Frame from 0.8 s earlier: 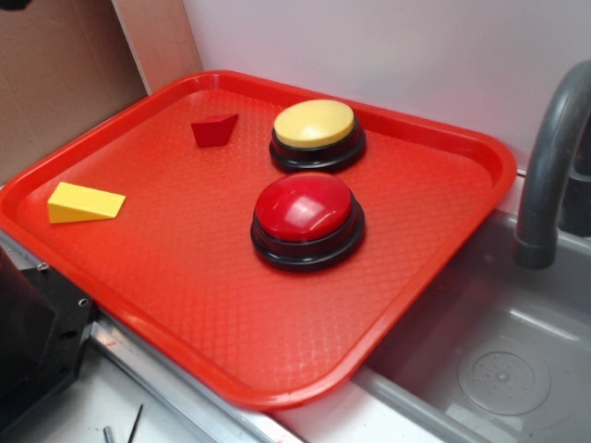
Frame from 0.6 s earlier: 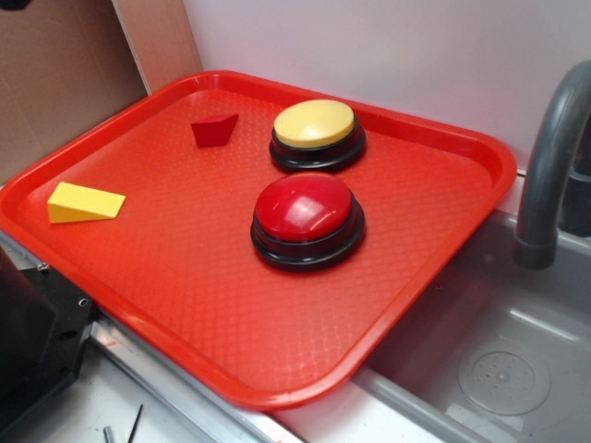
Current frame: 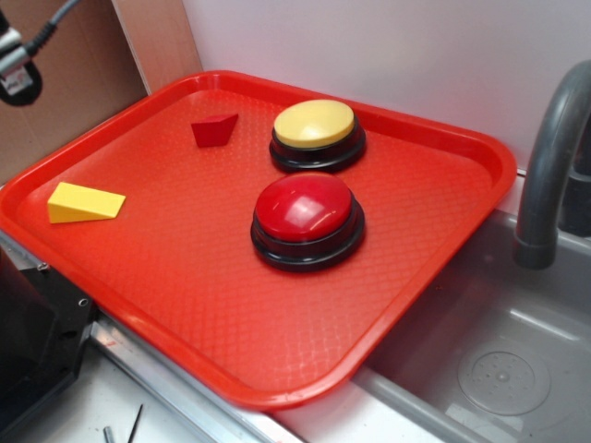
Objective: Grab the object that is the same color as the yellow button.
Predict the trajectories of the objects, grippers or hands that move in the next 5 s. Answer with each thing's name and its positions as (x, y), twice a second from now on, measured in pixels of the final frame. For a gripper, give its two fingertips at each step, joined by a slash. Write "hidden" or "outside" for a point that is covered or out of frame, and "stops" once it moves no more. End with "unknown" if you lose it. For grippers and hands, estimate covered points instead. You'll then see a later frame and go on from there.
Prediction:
yellow wedge block: (82, 203) (82, 203) (82, 203) (82, 203) (82, 203) (80, 203) (78, 202) (79, 179) (82, 142) (77, 105) (66, 68)
robot's right gripper: outside/(32, 87) (4, 123)/(28, 151) (31, 148)/(46, 181) (53, 148)/(59, 187) (60, 154)/(60, 194) (84, 179)/(73, 224) (80, 190)/(69, 229) (73, 197)/(64, 229) (85, 139)/(95, 160) (57, 99)/(81, 112) (61, 71)/(88, 89)

